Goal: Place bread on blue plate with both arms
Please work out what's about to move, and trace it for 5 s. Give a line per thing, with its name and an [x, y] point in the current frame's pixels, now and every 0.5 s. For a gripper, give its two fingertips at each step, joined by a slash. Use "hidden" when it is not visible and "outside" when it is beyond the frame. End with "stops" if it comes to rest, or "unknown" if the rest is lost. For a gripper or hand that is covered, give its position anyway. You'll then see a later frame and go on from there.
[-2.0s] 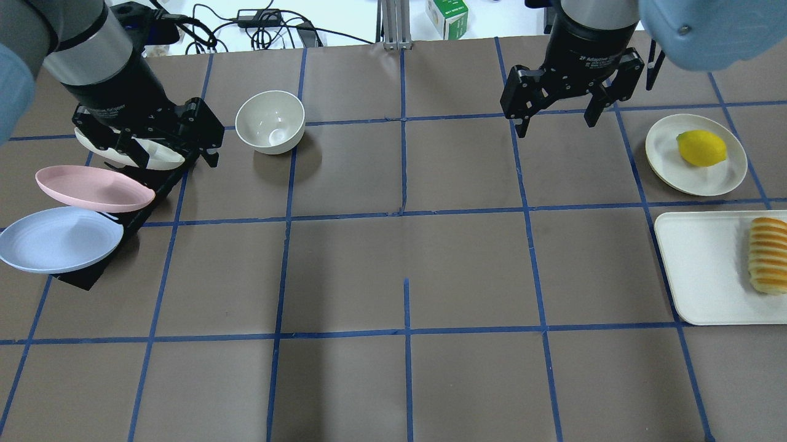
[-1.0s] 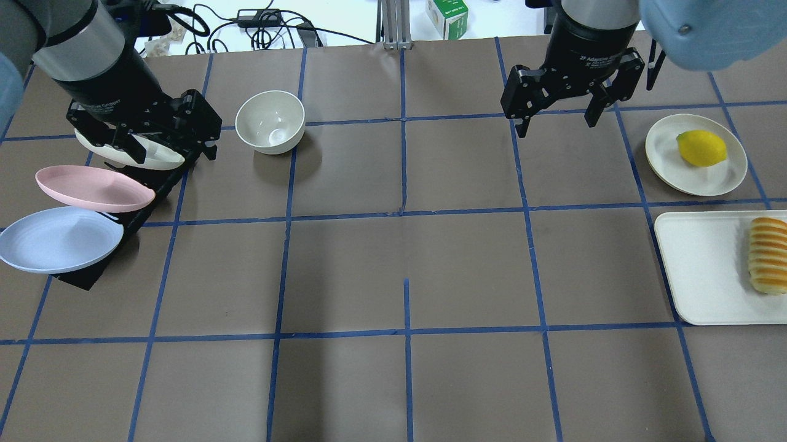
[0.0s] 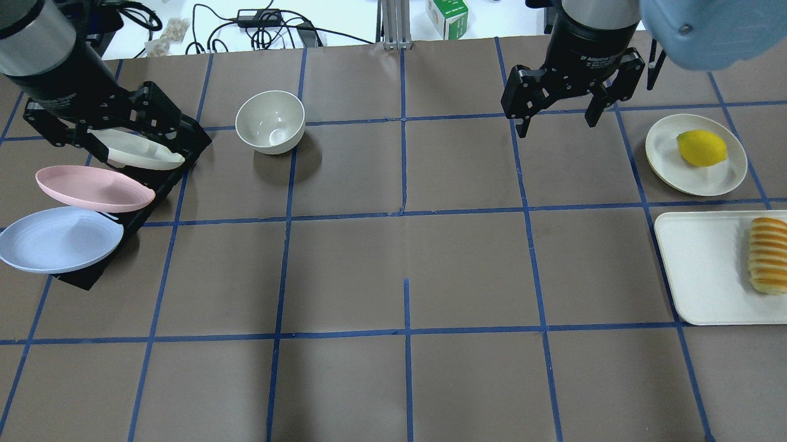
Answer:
blue plate: [59, 239] [59, 239] [59, 239] [59, 239] [59, 239] [59, 239] [59, 239] [55, 240] [45, 242] [36, 244] [23, 250]
robot's left gripper: [106, 156]/[172, 148] [5, 163]/[70, 147] outside outside outside outside/[10, 232] outside/[19, 239] [0, 250]/[10, 246] outside outside outside
robot's right gripper: [521, 133]/[585, 123] [521, 133]/[585, 123] [521, 133]/[585, 124] [521, 133]/[585, 124] [521, 134]/[585, 124] [521, 133]/[585, 124] [521, 134]/[585, 124] [523, 134]/[587, 125] [539, 137]/[601, 127] [574, 139]/[634, 128] [658, 165]/[712, 156]

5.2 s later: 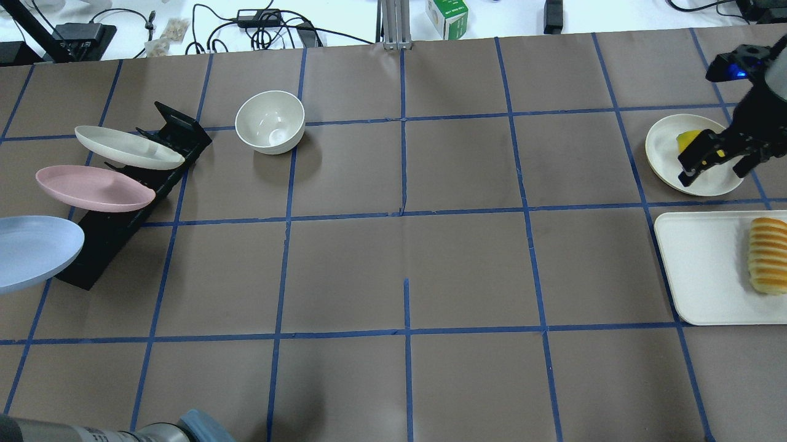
blue plate: [18, 253] [122, 210] [226, 166] [314, 143] [362, 170] [398, 188] [408, 195] [409, 202] stops
ridged golden bread: [770, 255] [770, 255] [770, 255] [770, 255] [770, 255] [770, 255] [774, 244] [769, 213] [718, 179] [622, 176] [533, 180]
robot's left gripper: outside [10, 202]/[10, 202] [152, 151]/[152, 151] [271, 145]/[271, 145] [331, 179]/[331, 179] [352, 194]/[352, 194] [363, 203]/[363, 203] [359, 209]/[368, 205] [335, 187]/[372, 169] [255, 142]/[303, 132] [147, 135]/[208, 128]
robot's right gripper: [683, 180]/[735, 172] [735, 215]/[784, 210] [755, 232]/outside [756, 248]/outside [759, 257]/outside [757, 258]/outside [775, 250]/[783, 249] [773, 216]/[780, 215] [721, 183]/[727, 182] [604, 168]/[609, 167] [528, 182]/[533, 181]

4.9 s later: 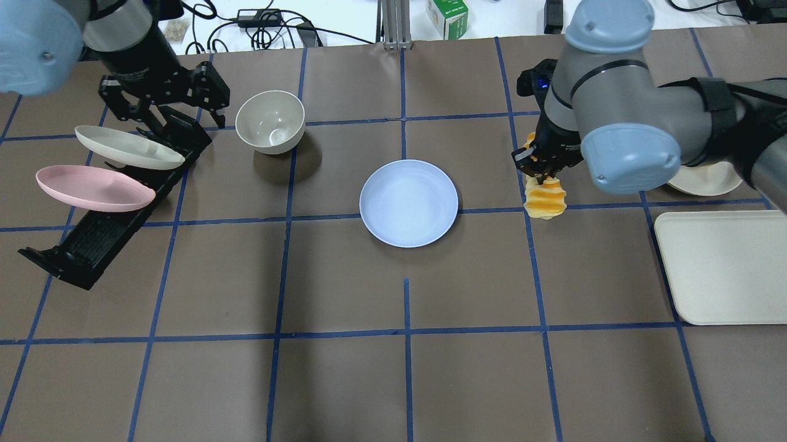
ridged golden bread: [542, 178] [498, 190] [462, 203] [427, 195] [416, 195] [420, 205] stops
robot's left gripper: [164, 132]/[221, 125] [116, 148]/[184, 141] [127, 169]/[195, 162] [135, 186]/[202, 180] [135, 187]/[202, 181] [134, 185]/[201, 180] [136, 187]/[202, 182] [135, 188]/[202, 183] [133, 179]/[200, 174] stops
robot's right gripper: [540, 179]/[546, 178] [497, 190]/[502, 189] [459, 200]/[463, 200] [422, 180]/[427, 179] [414, 189]/[418, 189] [417, 201]/[422, 200] [408, 189]/[443, 185] [460, 143]/[509, 137] [493, 138]/[551, 130] [510, 137]/[571, 127] [513, 134]/[574, 124]

